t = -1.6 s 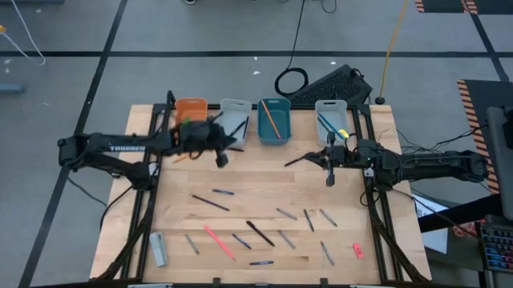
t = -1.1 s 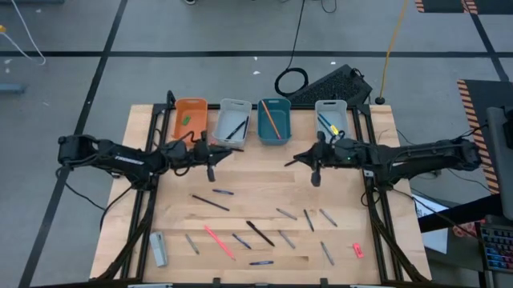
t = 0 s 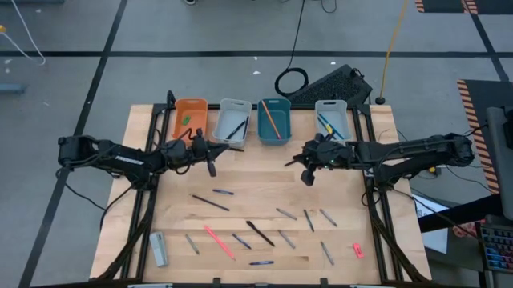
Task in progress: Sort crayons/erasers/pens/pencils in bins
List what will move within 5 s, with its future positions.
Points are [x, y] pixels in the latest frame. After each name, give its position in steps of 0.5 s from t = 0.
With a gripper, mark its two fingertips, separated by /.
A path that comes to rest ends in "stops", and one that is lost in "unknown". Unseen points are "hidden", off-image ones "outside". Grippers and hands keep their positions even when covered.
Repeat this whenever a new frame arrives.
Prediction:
robot's left gripper: [229, 145]/[229, 146] [229, 144]/[229, 145] [229, 144]/[229, 145] [229, 144]/[229, 145] [225, 134]/[226, 135] [221, 126]/[221, 126] [221, 126]/[221, 126] [221, 125]/[221, 126] [217, 122]/[218, 122] stops
robot's right gripper: [294, 157]/[294, 157] [295, 161]/[295, 161] [295, 161]/[295, 161] [295, 161]/[295, 161] [295, 160]/[295, 160] [296, 150]/[296, 150] [301, 135]/[301, 135] [305, 134]/[305, 134] [304, 133]/[304, 133] [299, 127]/[299, 127] [299, 128]/[299, 128]

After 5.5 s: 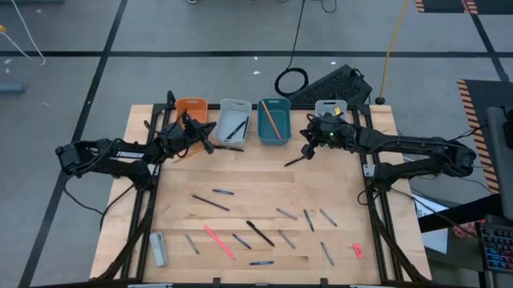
robot's right gripper: [300, 131]/[300, 131] [293, 130]/[293, 130] [289, 130]/[289, 130] [288, 129]/[288, 129] [294, 131]/[294, 131] [294, 128]/[294, 128] [291, 118]/[291, 118] [288, 121]/[288, 121] stops

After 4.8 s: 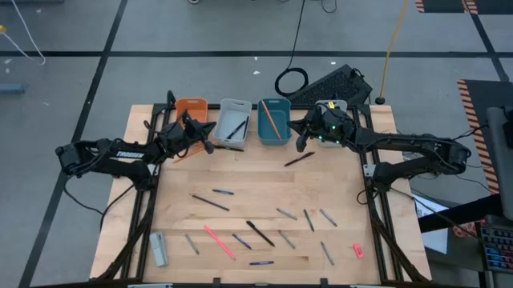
robot's right gripper: [288, 122]/[288, 122] [287, 124]/[287, 124] [290, 126]/[290, 126] [298, 128]/[298, 128] [298, 125]/[298, 125] [298, 124]/[298, 124] [291, 121]/[291, 121] [284, 112]/[284, 112] [278, 112]/[278, 112] [274, 115]/[277, 113] [269, 120]/[276, 116]

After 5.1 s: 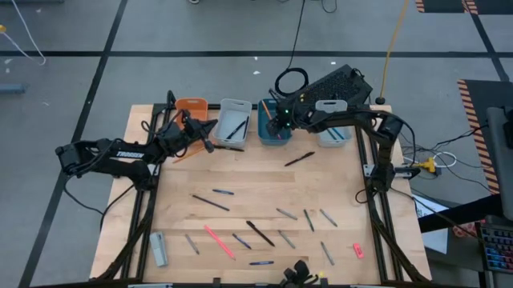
orange pencil: [271, 119] [273, 119] [274, 121] [281, 113] [304, 104] [330, 113] [331, 121] [328, 126] stops
robot's left gripper: [218, 120]/[218, 121] [218, 121]/[218, 121] [218, 121]/[218, 121] [218, 121]/[218, 121] [218, 122]/[219, 122] [218, 122]/[219, 123] [218, 123]/[219, 123] [218, 123]/[219, 123] [219, 125]/[220, 126] [230, 155]/[230, 155] [232, 161]/[232, 161]
robot's right gripper: [268, 122]/[275, 117] [269, 122]/[274, 119] [271, 123]/[273, 122] [269, 112]/[270, 112] [310, 98]/[312, 98] [327, 115]/[328, 115] [329, 121]/[330, 121] [328, 119]/[332, 118] [327, 117]/[329, 115] [312, 142]/[312, 142] [311, 175]/[311, 174]

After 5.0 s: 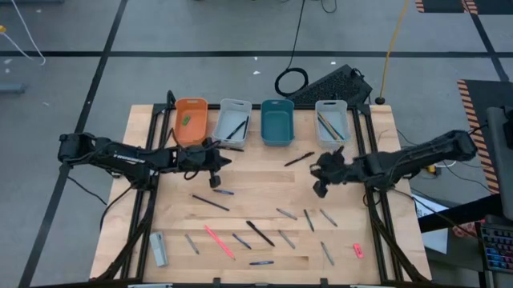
gray crayon: [328, 218] [328, 218] [328, 218] [329, 219] hidden hidden hidden hidden [293, 89] [289, 92] hidden
robot's right gripper: [311, 175]/[311, 174] [321, 207]/[323, 205] [323, 213]/[327, 210] [324, 214]/[328, 210] [329, 209]/[331, 208] [328, 209]/[329, 209] [302, 184]/[303, 183] [287, 124]/[288, 123] [280, 112]/[281, 111] [278, 116]/[280, 115] [280, 112]/[284, 110]

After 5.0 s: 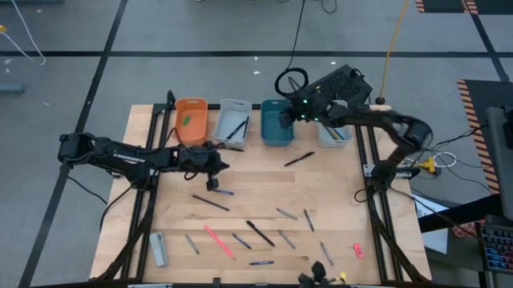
dark pencil: [210, 202] [210, 202] [210, 202] [210, 202] hidden hidden hidden [208, 206] [206, 212] stops
robot's left gripper: [229, 166]/[229, 167] [214, 181]/[214, 181] [198, 188]/[198, 188] [204, 192]/[203, 198] [204, 197]/[203, 204] [201, 201]/[201, 202] [199, 200]/[199, 201] [199, 206]/[199, 210] [195, 209]/[196, 215] [195, 211]/[196, 213] [196, 209]/[197, 209]
robot's right gripper: [280, 112]/[284, 110] [301, 125]/[301, 124] [307, 128]/[307, 128] stops

